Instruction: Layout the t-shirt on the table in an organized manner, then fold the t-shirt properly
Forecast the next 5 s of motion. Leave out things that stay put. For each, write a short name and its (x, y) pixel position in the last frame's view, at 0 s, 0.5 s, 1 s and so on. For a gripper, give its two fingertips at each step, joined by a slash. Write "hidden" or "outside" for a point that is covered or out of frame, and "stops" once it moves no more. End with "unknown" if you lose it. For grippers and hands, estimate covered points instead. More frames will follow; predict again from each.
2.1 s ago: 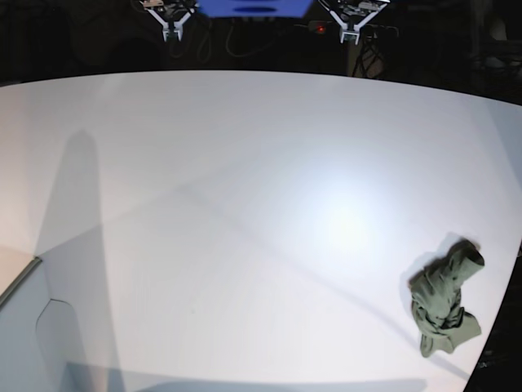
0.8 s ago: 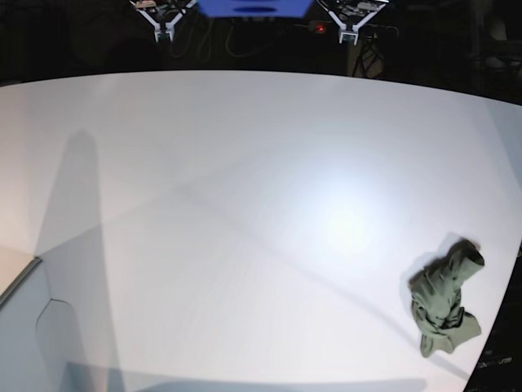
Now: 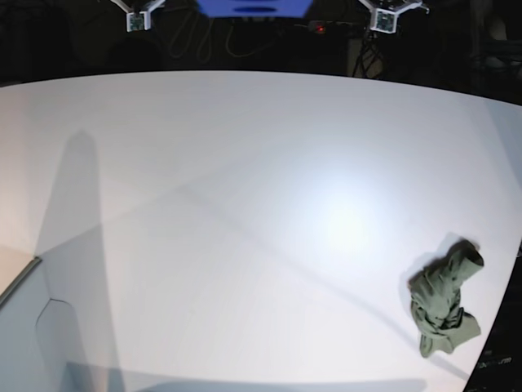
robot's left gripper: (365, 31)/(365, 31) (440, 129)/(436, 130) (492, 189)/(471, 201) (486, 223)/(462, 244) (482, 244)/(456, 266) (486, 259)/(460, 282) (477, 265)/(469, 273) (478, 264)/(467, 275) (489, 248)/(476, 265) (488, 249)/(474, 267) (481, 251)/(467, 269)
robot's right gripper: (156, 23)/(154, 23) (123, 66)/(122, 66) (102, 102)/(96, 102) (108, 102)/(91, 103) (109, 87)/(91, 87) (103, 87)/(86, 87) stops

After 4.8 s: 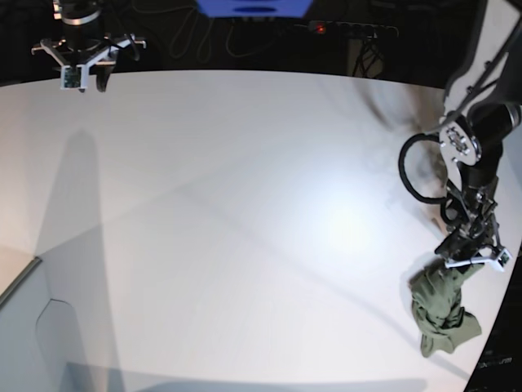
robot's left gripper: (479, 248)/(465, 265) (481, 266)/(474, 275) (480, 264)/(467, 279) (486, 249)/(473, 266) (484, 254)/(471, 271) (480, 259)/(473, 268) (478, 263)/(478, 264) (479, 256)/(479, 256) (500, 233)/(497, 237) (486, 244)/(470, 269) (479, 264)/(468, 281)
robot's right gripper: (103, 87)/(86, 87) (103, 87)/(86, 87) (103, 88)/(86, 88) (104, 93)/(86, 93) (104, 93)/(87, 93) (104, 93)/(87, 93) (104, 93)/(87, 93) (104, 98)/(87, 98) (105, 98)/(88, 98) (105, 92)/(88, 92) (105, 93)/(88, 93)

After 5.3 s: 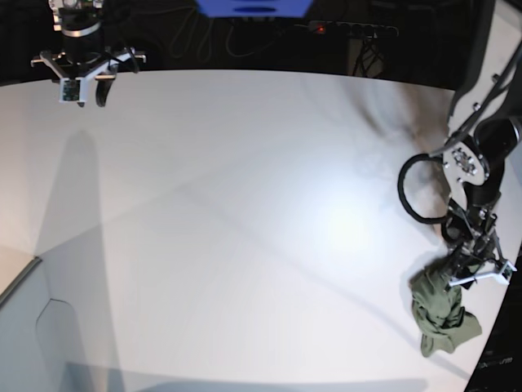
green t-shirt: (444, 300) (448, 299) (450, 290) (452, 286) stops
robot's left gripper: (479, 263)/(468, 280) (489, 263)/(489, 264) (432, 238)/(432, 238) (343, 250)/(343, 250) (385, 242)/(362, 260) (430, 282)/(399, 297) (492, 259)/(463, 273) (469, 242)/(440, 250) (444, 253)/(438, 254) (380, 275)/(380, 275) (428, 300)/(400, 305)
robot's right gripper: (103, 102)/(86, 101) (103, 102)/(86, 102) (101, 110)/(84, 110) (86, 111)/(69, 110) (87, 124)/(70, 123) (87, 136)/(69, 135) (99, 139)/(81, 138) (98, 138)/(81, 137) (98, 139)/(81, 137) (80, 136)/(63, 133) (77, 145)/(61, 142)

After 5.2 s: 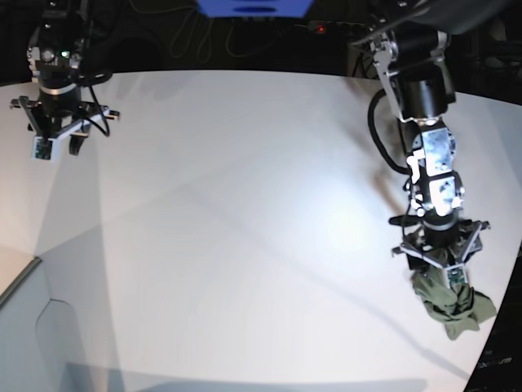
green t-shirt: (452, 286) (452, 286) (452, 286) (452, 286) (452, 286) (452, 286) (452, 286) (450, 290) (357, 243) (307, 219) (297, 216)
robot's left gripper: (456, 266)/(427, 274) (462, 245)/(435, 251) (461, 246)/(434, 252) (448, 237)/(436, 241) (451, 242)/(441, 246) (469, 233)/(446, 246) (463, 245)/(445, 255) (447, 262)/(446, 263) (328, 249)/(326, 249) (262, 237)/(237, 235) (332, 260)/(299, 261)
robot's right gripper: (77, 149)/(60, 146) (78, 140)/(62, 137) (77, 132)/(61, 130) (55, 118)/(39, 115) (57, 106)/(42, 102) (57, 108)/(42, 105) (57, 108)/(42, 105) (55, 110)/(40, 106) (10, 123)/outside outside outside

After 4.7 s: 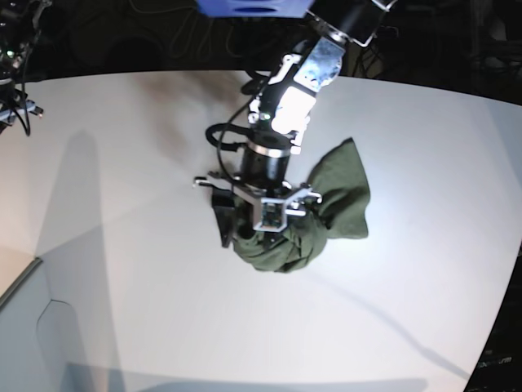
green t-shirt: (300, 216) (297, 216) (297, 215) (299, 211) (306, 194) (308, 185) (308, 185) (297, 199) (277, 227) (274, 241) (313, 220)
robot's left gripper: (266, 243)/(231, 240) (339, 265)/(308, 267) (320, 235)/(290, 236) (306, 233)/(302, 233) (312, 203)/(308, 202) (316, 189)/(312, 188) (314, 191)/(310, 190) (313, 194)/(309, 193) (316, 234)/(311, 232) (346, 242)/(342, 241) (384, 221)/(380, 221)
robot's right gripper: outside (10, 168)/outside (15, 167)/(0, 162) (15, 174)/outside (140, 224)/(123, 235) (243, 196)/(233, 213) (267, 192)/(255, 215) (263, 203)/(261, 206) (232, 256)/(229, 259) (183, 258)/(181, 260) (141, 233)/(140, 233)

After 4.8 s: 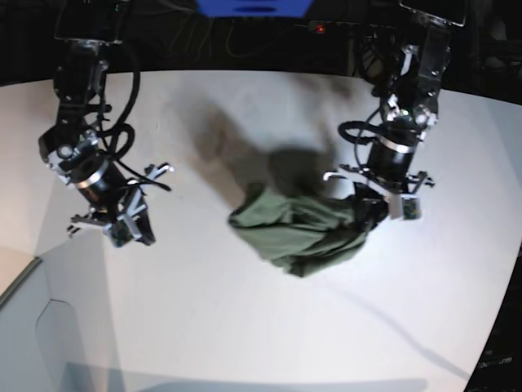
green t-shirt: (298, 229) (321, 210) (272, 211) (284, 189) (285, 187) (285, 187) (277, 202) (272, 212) (268, 222) (258, 212) (232, 206)
robot's left gripper: (365, 227)/(361, 227) (367, 213)/(364, 213) (303, 204)/(299, 203) (327, 183)/(324, 182) (328, 184)/(325, 183) (330, 179)/(327, 178) (330, 182)/(327, 181) (353, 193)/(349, 193) (366, 187)/(363, 187) (361, 175)/(358, 176) (380, 159)/(363, 167)
robot's right gripper: (153, 240)/(152, 241) (163, 228)/(161, 229) (184, 235)/(182, 235) (252, 204)/(236, 225) (281, 178)/(269, 201) (274, 192)/(266, 206) (258, 220)/(256, 224) (205, 269)/(202, 272) (162, 241)/(158, 243) (133, 225)/(130, 226) (118, 225)/(115, 226)

